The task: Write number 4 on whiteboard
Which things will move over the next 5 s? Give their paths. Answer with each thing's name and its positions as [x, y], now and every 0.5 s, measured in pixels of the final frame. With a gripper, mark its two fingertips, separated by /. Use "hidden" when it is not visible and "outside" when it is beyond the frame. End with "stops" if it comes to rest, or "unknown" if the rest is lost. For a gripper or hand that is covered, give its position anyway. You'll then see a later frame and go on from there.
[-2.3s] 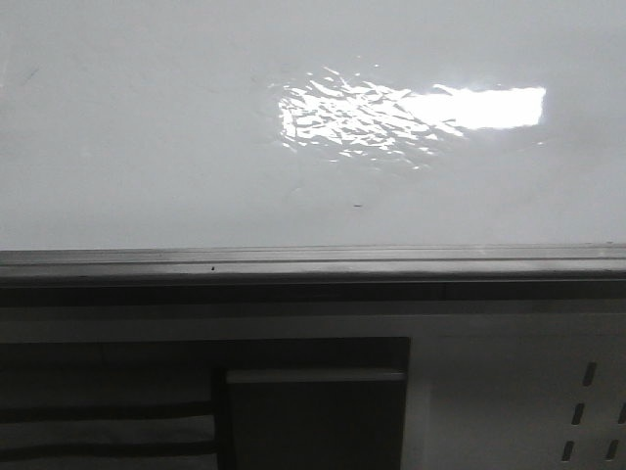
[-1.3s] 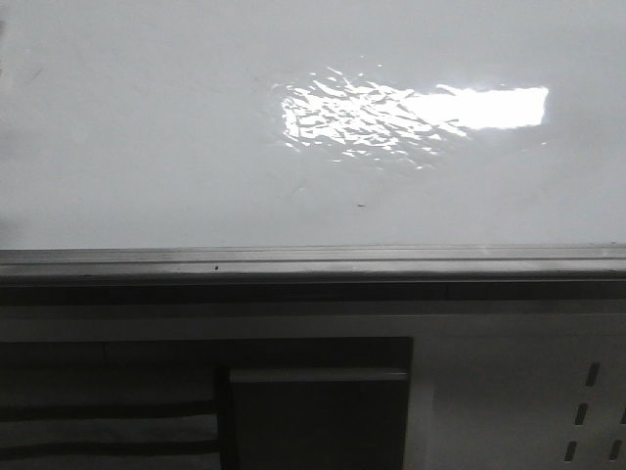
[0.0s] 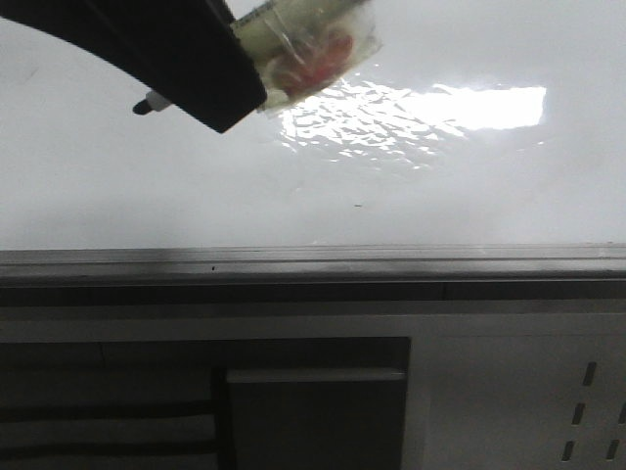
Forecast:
black marker wrapped in tape: [286, 41] [288, 40] [288, 40] [399, 16] [461, 5] [440, 14] [386, 74] [396, 51] [416, 63] [423, 64] [429, 11]
left gripper: [244, 114]/[240, 54] [246, 111]/[242, 52] [244, 112]/[241, 53] outside outside outside outside outside outside outside [389, 29]/[379, 0]
right gripper: outside [372, 18]/[379, 25] [369, 16]/[378, 24] outside outside outside [410, 53]/[438, 58] outside [445, 67]/[475, 70] outside outside

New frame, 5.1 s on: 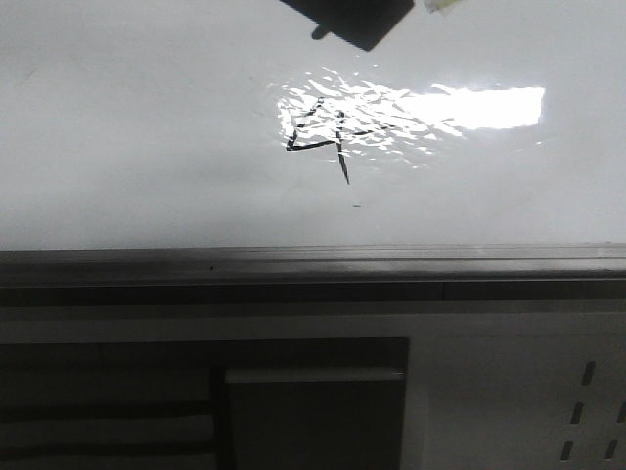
black marker wrapped in tape: [430, 0] [403, 1] [376, 2] [203, 2] hidden hidden hidden hidden hidden hidden hidden
left gripper: [389, 29]/[379, 0] [364, 35]/[355, 0] [339, 41]/[330, 0] [164, 48]/[158, 2] outside outside outside outside outside outside outside

